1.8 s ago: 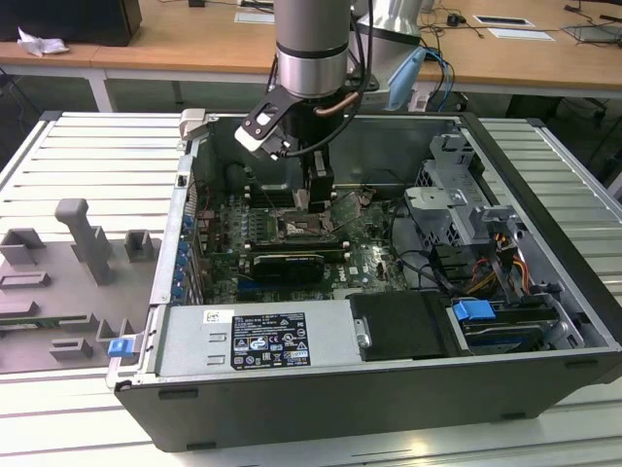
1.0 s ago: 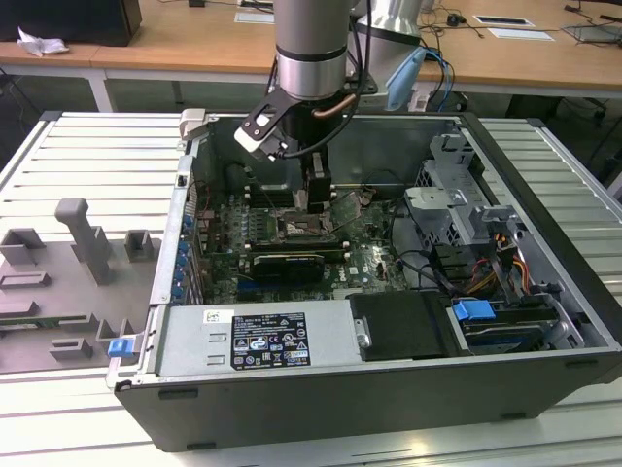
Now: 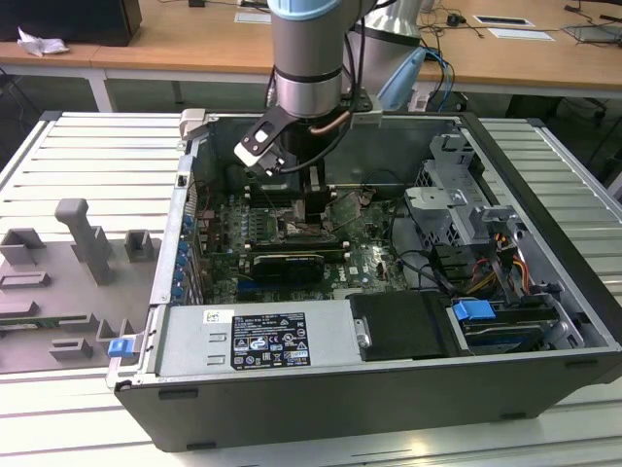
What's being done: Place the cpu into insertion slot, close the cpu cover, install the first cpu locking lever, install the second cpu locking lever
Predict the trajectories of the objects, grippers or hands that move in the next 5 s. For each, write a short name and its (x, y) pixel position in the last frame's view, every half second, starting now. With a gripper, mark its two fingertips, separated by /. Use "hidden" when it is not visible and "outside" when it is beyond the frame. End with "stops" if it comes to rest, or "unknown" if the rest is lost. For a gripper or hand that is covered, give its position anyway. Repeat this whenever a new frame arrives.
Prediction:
silver cpu chip: (310, 210) (306, 212) (304, 214) (304, 216) (303, 218) stops
gripper: (313, 226)/(309, 206) (309, 227)/(306, 207) (305, 230)/(302, 210) (305, 234)/(302, 214) stops

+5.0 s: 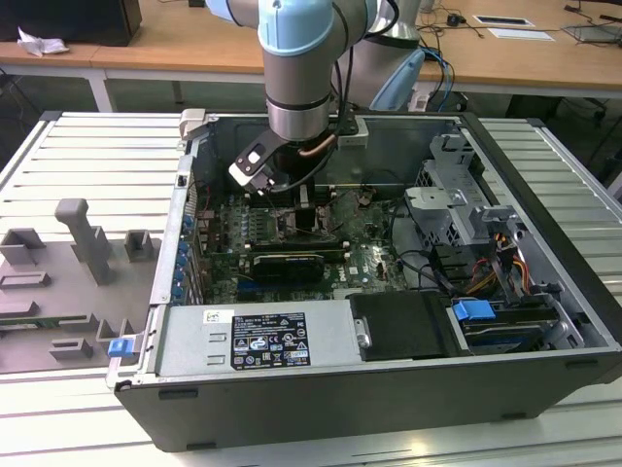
gripper: (304, 239)/(302, 219) (304, 239)/(302, 219) (304, 239)/(302, 220) (304, 240)/(302, 217) (305, 236)/(302, 213) (304, 229)/(303, 218) (303, 223)/(303, 222) (304, 222)/(304, 221) (304, 221)/(304, 220) (307, 220)/(307, 220) (309, 217)/(309, 217)

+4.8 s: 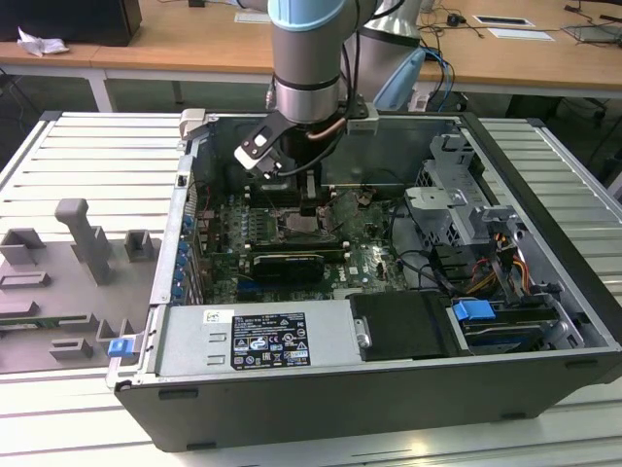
gripper: (308, 219)/(308, 219) (309, 211)/(309, 211) (311, 194)/(311, 194) (313, 187)/(313, 186) (324, 187)/(324, 186) (326, 191)/(326, 191) (325, 196)/(325, 195) (330, 197)/(330, 197) (332, 198)/(332, 197) (343, 200)/(342, 200) (351, 201)/(351, 200)

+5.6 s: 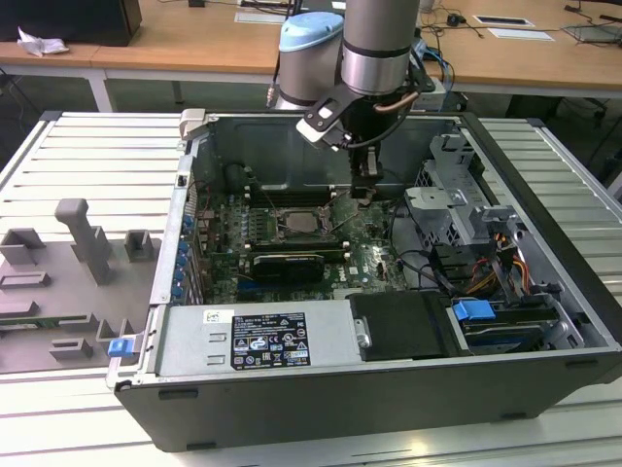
gripper: (359, 201)/(359, 200) (364, 201)/(364, 200) (367, 201)/(367, 200) (369, 206)/(369, 206) (368, 209)/(368, 209) (365, 210)/(365, 210) (364, 210)/(363, 210) (363, 210)/(363, 210) (359, 210)/(359, 210) (355, 211)/(355, 210) (350, 211)/(350, 211)

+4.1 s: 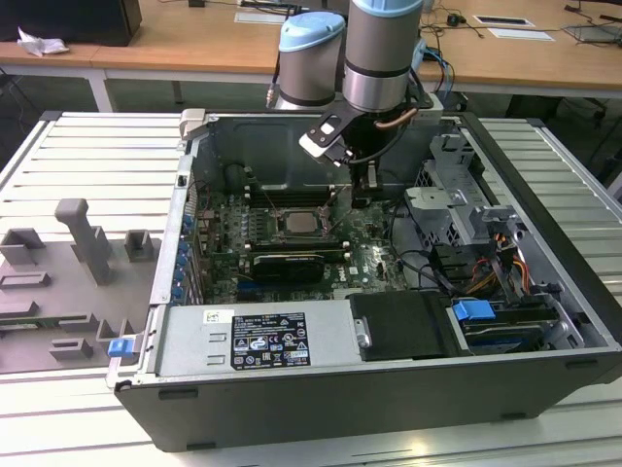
metal cpu socket cover: (336, 208) (334, 208) (331, 208) (329, 207) (327, 207) (320, 211) (306, 221) stops
gripper: (358, 210)/(358, 210) (354, 211)/(354, 210) (349, 211)/(349, 211) (345, 211)/(345, 211) (343, 211)/(343, 211) (339, 212)/(339, 211) (332, 212)/(331, 212) (328, 213)/(328, 213) (325, 216)/(325, 216) (322, 218)/(322, 218) (313, 219)/(313, 219)

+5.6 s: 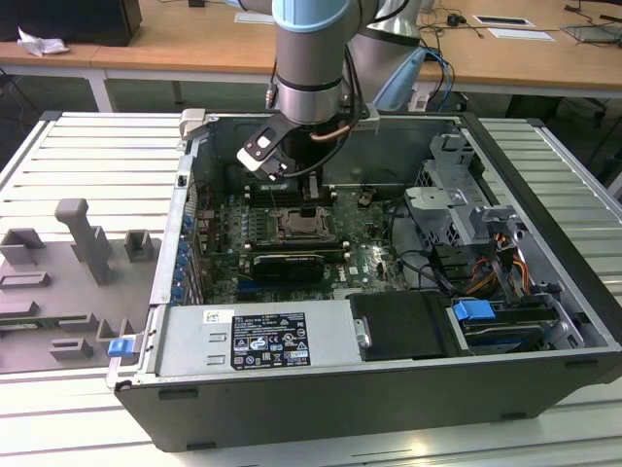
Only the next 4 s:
gripper: (308, 219)/(307, 219) (303, 220)/(303, 219) (302, 219)/(302, 219) (303, 218)/(303, 218) (303, 216)/(303, 216) (303, 213)/(303, 213) (304, 207)/(304, 207) (304, 204)/(304, 204) (305, 200)/(305, 200)

